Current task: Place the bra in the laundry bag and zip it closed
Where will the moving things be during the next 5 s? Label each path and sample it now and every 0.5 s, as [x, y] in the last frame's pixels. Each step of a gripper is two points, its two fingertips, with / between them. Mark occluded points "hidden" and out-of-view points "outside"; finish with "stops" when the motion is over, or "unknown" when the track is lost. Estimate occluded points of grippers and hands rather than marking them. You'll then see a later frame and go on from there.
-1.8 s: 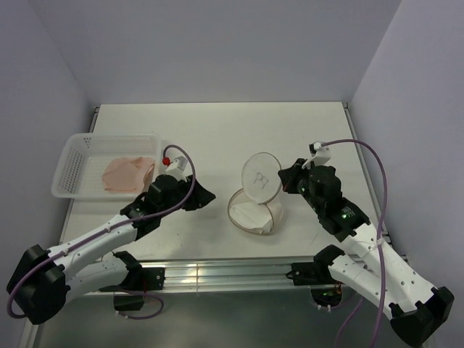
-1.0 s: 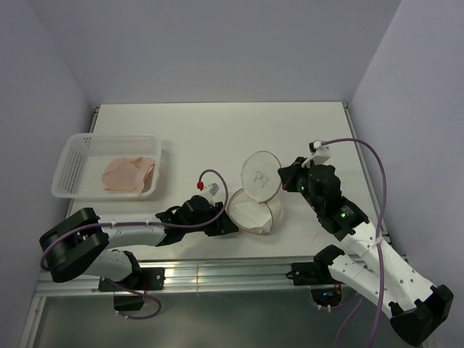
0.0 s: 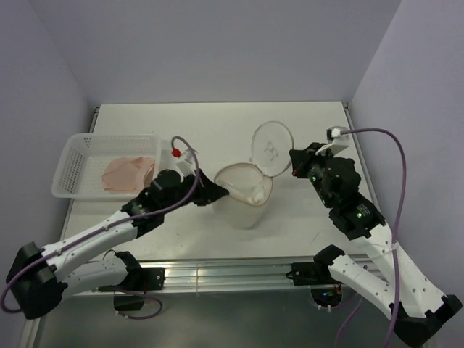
pink bra: [128, 175] [128, 175] [128, 175] [128, 175] [128, 175] [128, 175] [129, 175] [131, 161] [146, 133] [164, 140] [175, 157]
white mesh laundry bag: [253, 180] [247, 177] [242, 185] [236, 194] [233, 196] stops
robot's left gripper: [227, 191]/[227, 191] [212, 175]/[212, 175] [211, 185]/[211, 185] [207, 196]/[208, 196] [189, 189]/[202, 188] [140, 173]/[155, 166] [133, 181]/[147, 177] [133, 168]/[133, 168] [119, 124]/[119, 124] [149, 119]/[149, 119] [165, 129]/[165, 129]
robot's right gripper: [292, 150]/[292, 150] [296, 158]/[296, 158] [279, 171]/[279, 171] [282, 184]/[286, 185] [273, 180]/[289, 183] [271, 179]/[286, 180] [268, 184]/[283, 184] [254, 186]/[267, 182] [206, 176]/[216, 157] [186, 161]/[198, 128] [169, 167]/[181, 136]

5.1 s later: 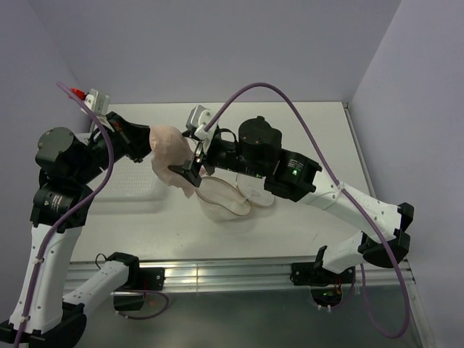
pink bra: [175, 157] [185, 157] [197, 162] [210, 161] [225, 140] [223, 147] [221, 155] [220, 162] [220, 169] [212, 163] [224, 180]
robot's left gripper: [166, 129]/[166, 129] [170, 129]/[170, 129] [181, 128]/[181, 128] [177, 129]/[187, 132] [170, 152]/[187, 164] [196, 154]/[207, 168] [212, 168]/[212, 169] [214, 162]/[214, 162] [215, 153]/[215, 153] [205, 157]/[205, 157] [217, 177]/[217, 177]
robot's right gripper: [169, 167]/[182, 135] [175, 168]/[194, 137] [177, 158]/[196, 131] [196, 131]/[196, 131] [226, 122]/[226, 122] [220, 139]/[220, 139] [219, 138]/[219, 138] [234, 176]/[239, 155] [239, 197]/[244, 172] [238, 189]/[247, 158] [220, 174]/[224, 140]

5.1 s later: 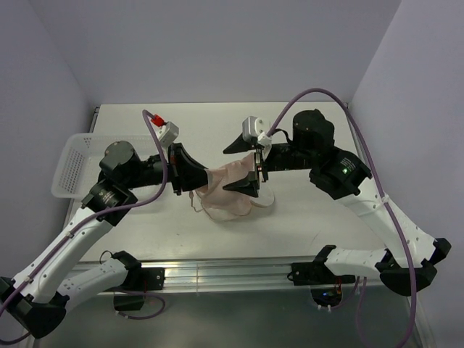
pink bra: [228, 185] [228, 190] [230, 192] [232, 177] [231, 166] [228, 171] [225, 179] [227, 188] [227, 195] [227, 196] [226, 199]
robot's left gripper: [218, 177]/[218, 177] [218, 178]/[218, 178] [218, 177]/[218, 180] [177, 156]/[189, 177] [177, 178]/[189, 177] [190, 193]/[201, 190] [202, 189]/[202, 189] [202, 189]/[202, 189] [203, 189]/[203, 189] [205, 186]/[205, 186] [208, 193]/[208, 193]
robot's right gripper: [223, 187]/[223, 153] [225, 201]/[221, 169] [224, 192]/[223, 188] [225, 180]/[225, 176] [224, 159]/[226, 157] [223, 164]/[224, 161] [222, 174]/[223, 171] [224, 190]/[224, 188] [221, 195]/[222, 193] [213, 199]/[214, 197] [212, 189]/[214, 189]

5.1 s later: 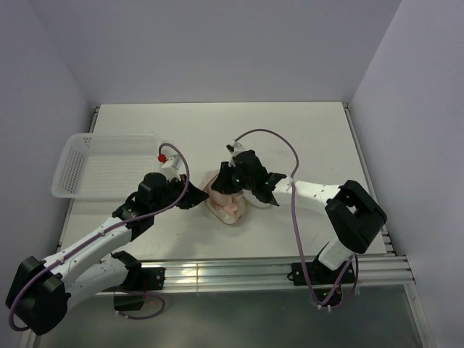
pink bra: [225, 199] [224, 192] [221, 189] [221, 189] [221, 189] [221, 188] [231, 181] [239, 191] [233, 192] [229, 193] [230, 195]
white mesh laundry bag: [235, 197] [233, 193] [230, 191] [230, 190] [231, 190] [232, 188] [244, 174] [243, 190] [236, 191] [231, 193] [232, 194]
robot's left gripper: [207, 195]/[207, 195] [206, 192]/[206, 192] [203, 189]/[203, 189] [202, 188]/[202, 188] [203, 190]/[203, 190] [203, 190]/[203, 190] [207, 185]/[207, 185] [220, 183]/[220, 183] [222, 184]/[222, 184] [216, 177]/[216, 177] [216, 177]/[216, 177]
robot's right gripper: [213, 186]/[215, 186] [212, 185]/[231, 182] [236, 183]/[256, 181] [268, 197]/[284, 208] [264, 186]/[273, 200] [263, 186]/[267, 194] [280, 157]/[280, 157] [288, 168]/[288, 168] [249, 184]/[249, 184] [224, 213]/[232, 203] [227, 196]/[241, 184]

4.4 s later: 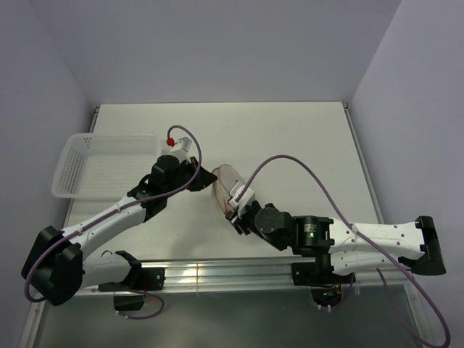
pink bra: [229, 193] [230, 194] [231, 196] [235, 192] [239, 188] [237, 190] [238, 190] [238, 192] stops
white mesh laundry bag: [231, 193] [232, 193] [233, 194] [236, 191] [239, 187] [237, 192] [238, 191] [238, 192] [234, 193] stops
robot's left gripper: [216, 177]/[216, 177] [216, 177]/[216, 177] [215, 179]/[215, 179] [215, 180]/[215, 180] [221, 176]/[221, 176] [219, 176]/[219, 176] [218, 176]/[218, 176] [211, 174]/[220, 173] [198, 174]/[211, 172] [202, 201]/[210, 200] [211, 188]/[211, 188]
robot's right gripper: [225, 212]/[233, 202] [229, 196]/[239, 187] [221, 170]/[239, 160] [229, 164]/[229, 164] [237, 173]/[237, 173] [220, 213]/[225, 204] [239, 182]/[255, 172] [248, 182]/[266, 180] [252, 184]/[261, 185] [249, 183]/[259, 184] [250, 188]/[259, 189]

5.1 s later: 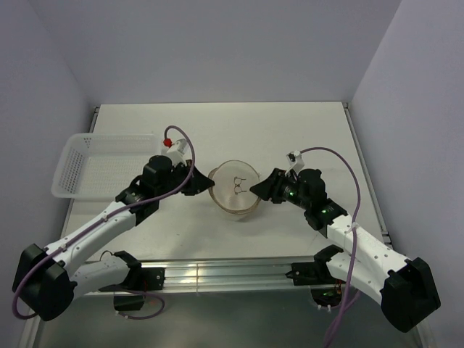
pink bra: [235, 191] [237, 191] [241, 190] [246, 187] [246, 174] stops
white mesh laundry bag: [235, 189] [238, 185] [243, 182] [248, 182] [248, 174] stops
robot's left gripper: [213, 182]/[213, 182] [205, 172]/[218, 171] [203, 191]/[215, 189] [219, 187]/[219, 187] [224, 152]/[225, 152] [216, 180]/[222, 180] [250, 208]/[258, 209] [252, 199]/[263, 201] [255, 198]/[261, 199] [259, 197]/[259, 197] [247, 197]/[247, 197]
robot's right gripper: [251, 188]/[257, 189] [255, 191]/[255, 191] [259, 180]/[259, 180] [263, 182]/[263, 182] [263, 185]/[263, 185] [263, 182]/[263, 182] stops

